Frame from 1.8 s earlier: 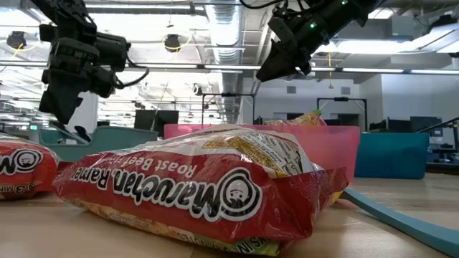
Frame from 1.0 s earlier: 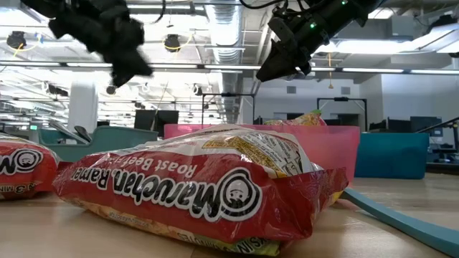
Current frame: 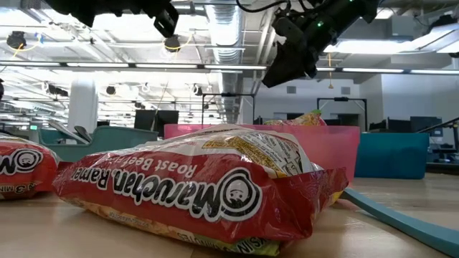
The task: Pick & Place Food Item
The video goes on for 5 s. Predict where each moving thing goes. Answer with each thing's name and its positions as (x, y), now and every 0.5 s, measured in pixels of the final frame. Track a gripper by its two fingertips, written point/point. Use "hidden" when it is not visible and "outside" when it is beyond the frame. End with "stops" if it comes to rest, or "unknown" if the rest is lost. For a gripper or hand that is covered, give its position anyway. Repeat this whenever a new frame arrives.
pink plastic bin: (262, 156) (262, 156) (262, 156) (262, 156) (255, 155) (245, 155) (243, 155) (241, 154) (237, 154) stops
robot's right gripper: (264, 83)/(267, 86) (286, 82)/(288, 86) (312, 78)/(311, 84) (331, 99)/(329, 106) (328, 140)/(326, 147) (328, 159)/(325, 166) (319, 164)/(319, 168) (312, 169)/(312, 169) (303, 168)/(303, 168) (320, 166)/(320, 166) (334, 145)/(334, 145)

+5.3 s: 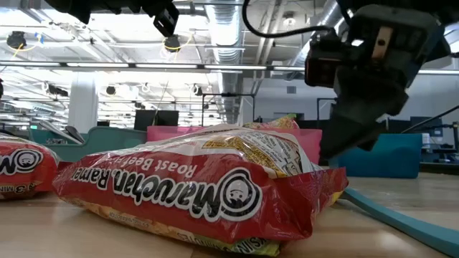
teal plastic spoon: (380, 211) (380, 211) (380, 211) (380, 211) (381, 211) (383, 210) (383, 201) (383, 197) (384, 197) (379, 176) (365, 141)
robot's right gripper: (323, 148)/(322, 155) (315, 152)/(315, 160) (307, 163)/(306, 171) (310, 164)/(309, 171) (312, 166)/(312, 172) (316, 167)/(315, 173) (316, 181)/(316, 186) (314, 182)/(314, 187) (315, 184)/(315, 185) (315, 183)/(315, 183) (307, 121)/(307, 121)

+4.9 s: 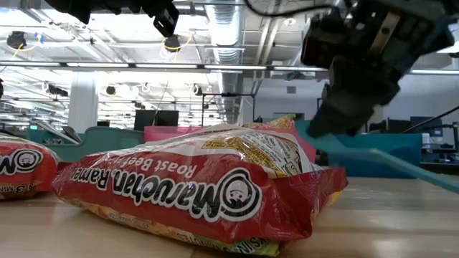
teal plastic spoon: (373, 156) (332, 82) (282, 52) (267, 59) (252, 57) (238, 54) (229, 52) (228, 48) (227, 45) (229, 49) (229, 50)
robot's left gripper: outside outside (202, 15)/(201, 10) (200, 33)/(201, 29) (191, 51)/(193, 48) (184, 54)/(186, 51) (187, 49)/(188, 44) (190, 49)/(191, 39) (200, 56)/(202, 47) (210, 60)/(214, 51) (210, 59)/(213, 53)
robot's right gripper: (310, 137)/(310, 137) (290, 50)/(290, 50) (287, 28)/(287, 28) (279, 40)/(279, 40) (265, 53)/(265, 53) (255, 58)/(255, 58) (254, 41)/(254, 41) (254, 41)/(254, 41) (257, 43)/(257, 43) stops

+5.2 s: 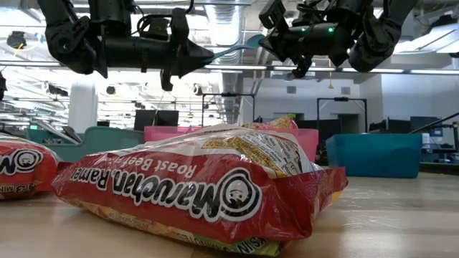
teal plastic spoon: (229, 50) (229, 50) (230, 50) (231, 52) (222, 44) (203, 39) (186, 53) (158, 63) (131, 78) (105, 94) (83, 107)
robot's left gripper: (211, 58)/(212, 54) (211, 57)/(212, 56) (211, 57)/(212, 56) (210, 58)/(210, 58) (203, 48)/(203, 47) (174, 38)/(174, 37) (155, 50)/(155, 49) (122, 44)/(122, 44) (78, 59)/(78, 58) (62, 78)/(62, 77) (66, 80)/(67, 79)
robot's right gripper: (260, 44)/(260, 44) (259, 44)/(260, 45) (257, 44)/(260, 49) (252, 45)/(257, 50) (248, 58)/(253, 63) (255, 66)/(261, 69) (268, 75)/(273, 77) (271, 82)/(276, 84) (272, 85)/(277, 86) stops

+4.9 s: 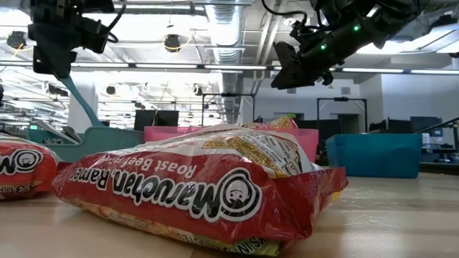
teal plastic spoon: (83, 106) (84, 113) (83, 119) (78, 126) (73, 132) (70, 135) stops
robot's left gripper: (64, 80)/(65, 79) (69, 91)/(70, 89) (73, 97)/(75, 93) (84, 99)/(85, 94) (138, 86)/(139, 83) (192, 19)/(192, 17) outside outside outside outside outside
robot's right gripper: (272, 86)/(277, 87) (271, 87)/(276, 88) (271, 87)/(276, 88) (271, 86)/(276, 88) (271, 87)/(277, 88) (272, 87)/(277, 89) (267, 88)/(271, 90) (268, 64)/(268, 70) (284, 46)/(282, 55) (266, 68)/(265, 77) (281, 79)/(277, 91)

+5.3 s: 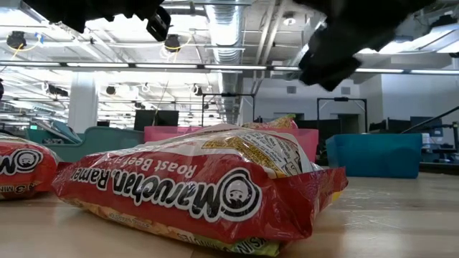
red Maruchan ramen packet: (204, 188) (204, 188) (204, 188) (203, 187) (200, 186) (199, 186) (196, 186) (193, 179) (189, 158) (233, 122) (288, 91)
robot's right gripper: (315, 68)/(306, 81) (399, 83)/(368, 88) (348, 127)/(324, 123) (348, 185)/(325, 172) (342, 182)/(320, 169) (336, 188)/(314, 174) (332, 195)/(312, 182) (321, 189)/(320, 188) (305, 155)/(305, 155) (291, 58)/(291, 58) outside

